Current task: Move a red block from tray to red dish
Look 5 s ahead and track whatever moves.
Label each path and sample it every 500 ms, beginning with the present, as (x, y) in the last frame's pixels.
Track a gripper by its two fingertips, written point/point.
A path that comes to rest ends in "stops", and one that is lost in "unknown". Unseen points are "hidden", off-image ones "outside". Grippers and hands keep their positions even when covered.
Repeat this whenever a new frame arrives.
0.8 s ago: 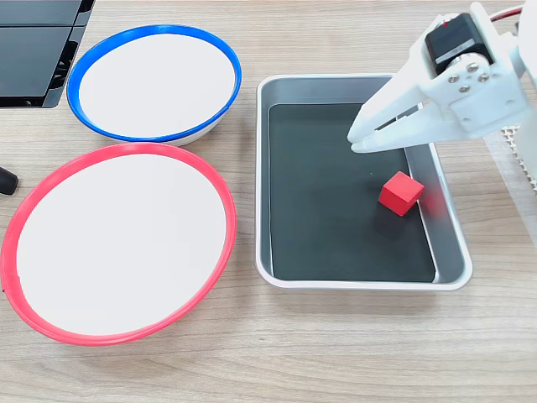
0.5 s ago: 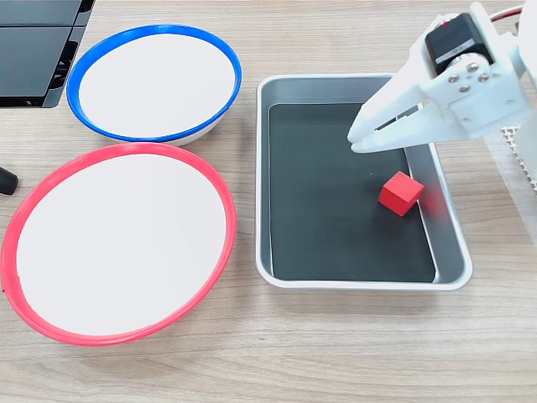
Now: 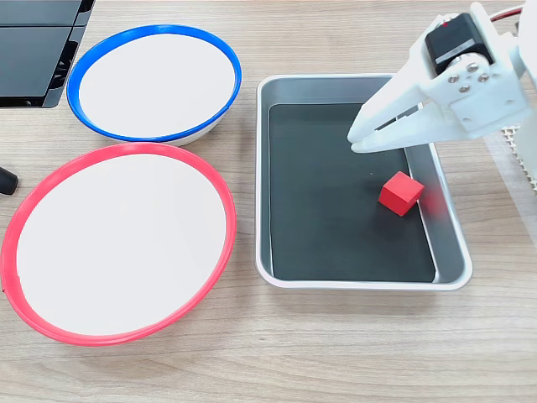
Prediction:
red block: (401, 193) (401, 193) (401, 193) (401, 193) (401, 193) (397, 190) (386, 183) (376, 177) (276, 203) (117, 253) (127, 256)
gripper: (359, 95)/(359, 95) (356, 84)/(356, 85) (368, 75)/(368, 74) (410, 182)/(408, 181) (439, 185)/(424, 178) (403, 190)/(375, 180) (399, 196)/(374, 186) (396, 196)/(384, 190) (132, 201)/(136, 186) (97, 250)/(104, 225) outside/(20, 121)

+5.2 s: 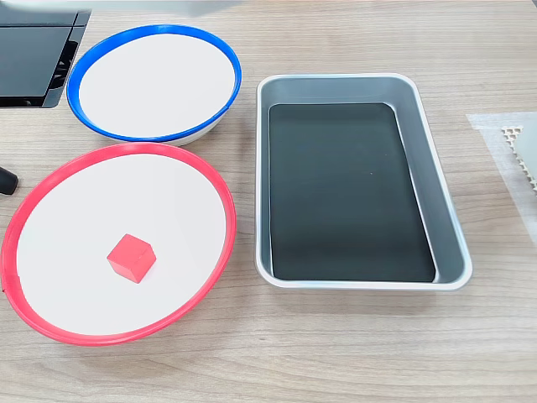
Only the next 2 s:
gripper: outside (318, 40)/(318, 40) (356, 79)/(356, 79) stops

